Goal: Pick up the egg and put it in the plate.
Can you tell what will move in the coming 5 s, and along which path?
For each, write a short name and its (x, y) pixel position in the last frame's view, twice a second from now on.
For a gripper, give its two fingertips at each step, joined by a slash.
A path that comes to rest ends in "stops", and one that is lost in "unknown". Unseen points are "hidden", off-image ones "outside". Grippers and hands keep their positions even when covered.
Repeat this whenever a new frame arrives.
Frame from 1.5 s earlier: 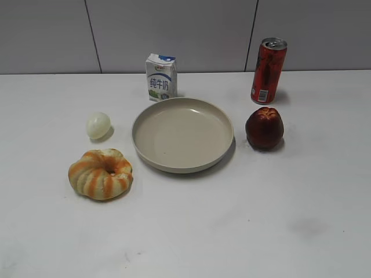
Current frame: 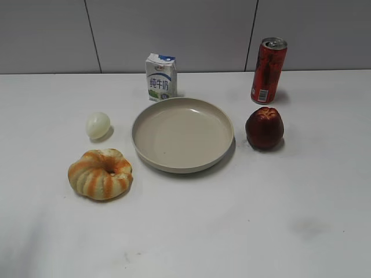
white egg: (98, 126) (98, 126) (98, 126) (106, 124) (128, 117) (150, 110) (166, 112) (169, 133) (171, 140) stops
black robot gripper: outside (75, 82)/(65, 78) (95, 108)/(77, 102) (119, 126)/(94, 120) (142, 121)/(117, 115) (164, 115)/(140, 109) (180, 117)/(156, 111) (182, 134)/(159, 128) (139, 114)/(121, 107) (61, 65)/(53, 58) outside

